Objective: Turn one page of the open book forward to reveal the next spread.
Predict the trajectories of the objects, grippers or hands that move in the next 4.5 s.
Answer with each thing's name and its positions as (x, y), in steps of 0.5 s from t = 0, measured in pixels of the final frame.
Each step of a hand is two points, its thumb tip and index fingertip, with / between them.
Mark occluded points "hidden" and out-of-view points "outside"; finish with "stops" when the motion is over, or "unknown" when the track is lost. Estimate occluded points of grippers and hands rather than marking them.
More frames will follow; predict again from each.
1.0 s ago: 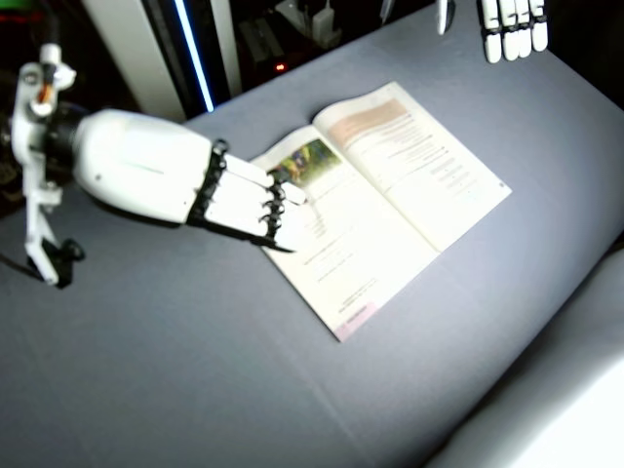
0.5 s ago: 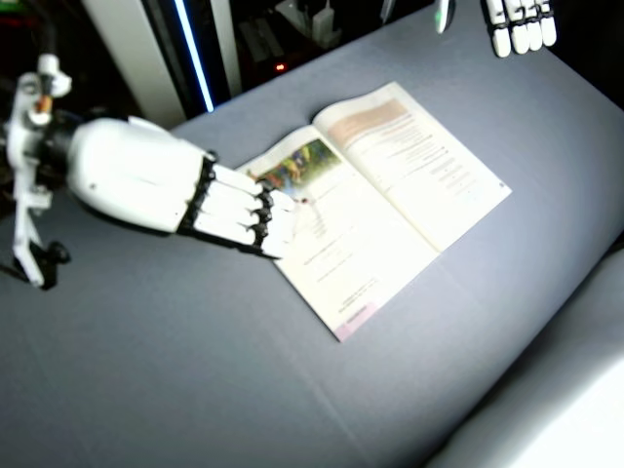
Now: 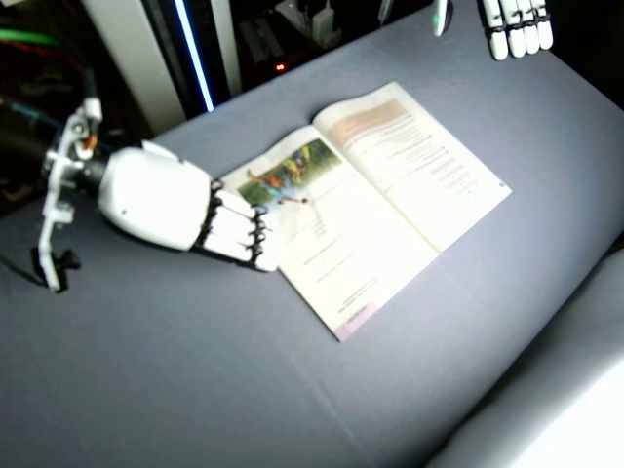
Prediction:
printed book page: (325, 225) (325, 225) (327, 222) (348, 199) (392, 177) (408, 169) (421, 158) (423, 153) (417, 159) (412, 164)
left white robot hand: (199, 176)/(272, 220) (214, 189)/(273, 226) (220, 194)/(274, 228) (248, 175)/(308, 206) (308, 162)/(362, 185) (363, 131)/(412, 144) (394, 78)/(437, 82) (377, 30)/(429, 32) (344, 41)/(428, 49) (318, 51)/(428, 62)
right white robot hand: (438, 34)/(500, 58) (438, 37)/(499, 60) (435, 42)/(494, 67) (437, 42)/(495, 67) (439, 42)/(498, 67) (449, 32)/(518, 53) (455, 26)/(530, 44) outside outside outside

